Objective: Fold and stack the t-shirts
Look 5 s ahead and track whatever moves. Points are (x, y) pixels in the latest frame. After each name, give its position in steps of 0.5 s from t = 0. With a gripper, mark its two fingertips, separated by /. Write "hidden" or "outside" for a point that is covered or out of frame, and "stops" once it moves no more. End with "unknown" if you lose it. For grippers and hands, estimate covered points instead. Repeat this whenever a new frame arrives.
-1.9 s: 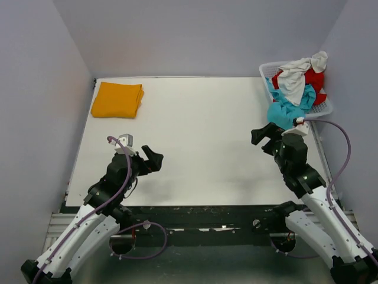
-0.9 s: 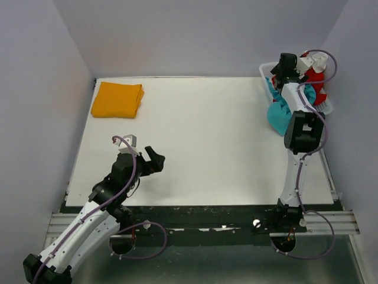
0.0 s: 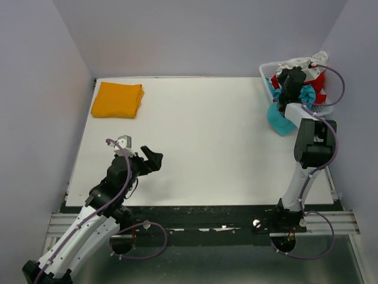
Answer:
white t-shirt: (301, 67) (272, 56) (182, 108) (177, 142) (192, 153) (196, 154) (196, 154) (195, 152) (192, 151) (186, 150) (181, 132)
robot's left gripper: (143, 158)/(161, 154) (142, 162)/(159, 157) (131, 166)/(148, 157) (130, 171)/(146, 161) (151, 171)/(169, 165) (165, 187)/(180, 183) (175, 175)/(176, 174) (167, 173)/(168, 173) (157, 172)/(157, 172) (151, 171)/(151, 171) (124, 124)/(124, 124)
robot's right gripper: (284, 70)/(284, 70) (238, 24)/(238, 24) (171, 60)/(171, 60) (202, 90)/(202, 90) (246, 129)/(258, 134) (246, 128)/(265, 135) (215, 150)/(233, 147) (221, 151)/(234, 149) (232, 148)/(238, 147) (239, 142)/(240, 142) (255, 106)/(256, 106)

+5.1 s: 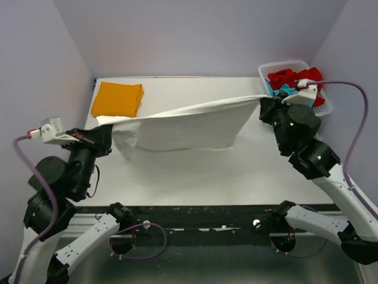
white t-shirt: (181, 126) (184, 122) (183, 72) (190, 99) (194, 125) (195, 130) (195, 130) (195, 140) (196, 144) (199, 142) (202, 142)
robot's left gripper: (109, 121)/(110, 121) (119, 75)/(119, 75) (116, 22)/(117, 22) (150, 112)/(150, 113) (165, 168)/(180, 169) (155, 147)/(173, 141) (156, 154)/(172, 144) (153, 185)/(169, 175) (153, 161)/(170, 152) (157, 158)/(173, 149) (160, 152)/(175, 142)
robot's right gripper: (264, 97)/(265, 97) (268, 60)/(269, 60) (263, 36)/(263, 36) (261, 92)/(261, 92) (261, 146)/(268, 148) (251, 130)/(271, 137) (232, 143)/(250, 147) (235, 153)/(253, 158) (240, 139)/(260, 145) (242, 117)/(258, 125) (247, 121)/(262, 132)

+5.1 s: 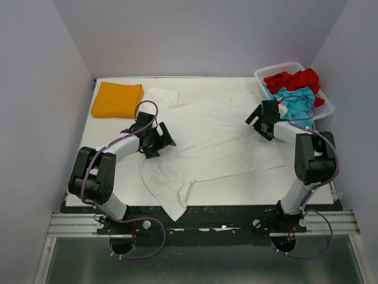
white t-shirt: (203, 143) (204, 152) (204, 154) (204, 154) (204, 154) (204, 153) (205, 146) (206, 142) stops
robot's left gripper: (159, 154)/(174, 144) (143, 168)/(160, 157) (162, 123)/(178, 114) (139, 139)/(155, 130) (147, 131)/(165, 123) (166, 145)/(183, 138) (174, 129)/(190, 121) (162, 128)/(179, 120) (159, 161)/(174, 151) (160, 159)/(175, 148) (156, 158)/(172, 149)
robot's right gripper: (249, 123)/(264, 135) (256, 134)/(272, 146) (237, 124)/(253, 131) (239, 126)/(256, 134) (237, 124)/(253, 131) (238, 132)/(254, 140) (239, 128)/(254, 138) (223, 121)/(240, 126) (163, 187)/(171, 172) (180, 207)/(185, 189) (191, 185)/(205, 172)

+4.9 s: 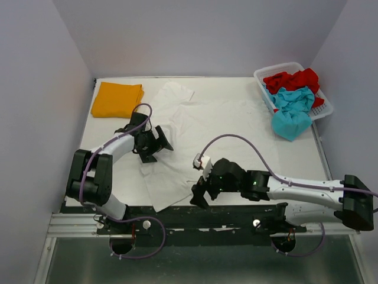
white t-shirt: (206, 142) (206, 142) (206, 142) (206, 142) (206, 142) (206, 142) (206, 142) (205, 144) (205, 145) (205, 138) (204, 132)
robot's left gripper: (157, 159)/(172, 149) (152, 191)/(173, 185) (154, 208)/(167, 205) (165, 206)/(166, 206) (169, 200)/(170, 199) (170, 196)/(171, 196) (170, 194)/(170, 194) (170, 206)/(171, 205) (171, 195)/(172, 195) (171, 154)/(172, 154) (171, 131)/(171, 130)
robot's right gripper: (190, 200)/(200, 182) (229, 144)/(247, 151) (244, 145)/(262, 156) (261, 146)/(278, 159) (270, 166)/(280, 182) (271, 170)/(276, 181) (274, 173)/(274, 174) (276, 170)/(276, 171) (274, 170)/(274, 171) (270, 148)/(271, 148) (271, 138)/(271, 138)

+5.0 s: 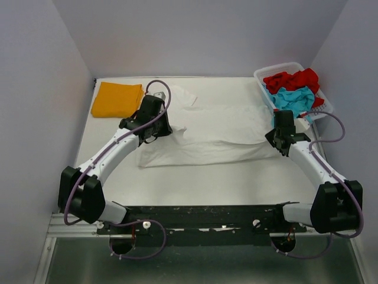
white t-shirt: (204, 132) (204, 130) (204, 130) (204, 130) (205, 133) (211, 149) (212, 161) (212, 164) stops
robot's left gripper: (171, 131)/(171, 131) (170, 126)/(170, 126) (161, 123)/(177, 120) (161, 136)/(179, 131) (167, 149)/(184, 143) (179, 169)/(194, 163) (177, 184)/(193, 178) (178, 189)/(195, 184) (168, 151)/(185, 145) (161, 116)/(176, 108) (166, 113)/(180, 104)
robot's right gripper: (271, 138)/(271, 138) (271, 136)/(271, 136) (268, 134)/(274, 142) (250, 126)/(266, 139) (230, 141)/(247, 149) (244, 158)/(260, 169) (251, 168)/(266, 182) (258, 169)/(271, 186) (259, 157)/(274, 172) (252, 148)/(268, 159) (253, 147)/(270, 158)

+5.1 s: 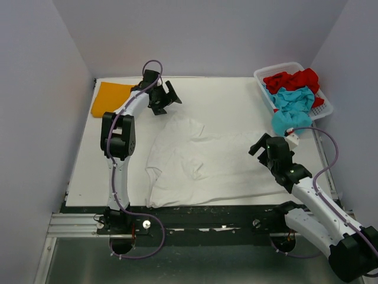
robot's left gripper: (167, 112)/(180, 102) (165, 125)/(180, 116) (169, 125)/(180, 119) (172, 125)/(178, 123) (177, 124)/(180, 123) (176, 126)/(176, 125) (175, 128)/(176, 128) (175, 127)/(176, 127) (174, 127)/(175, 127) (174, 125)/(175, 125) (177, 123)/(177, 123)
robot's right gripper: (253, 147)/(270, 158) (254, 145)/(271, 157) (258, 146)/(275, 158) (262, 146)/(280, 158) (264, 147)/(281, 159) (263, 144)/(281, 156) (255, 123)/(273, 132) (259, 123)/(273, 129) (272, 130)/(279, 133) (275, 132)/(276, 133) (272, 131)/(272, 131)

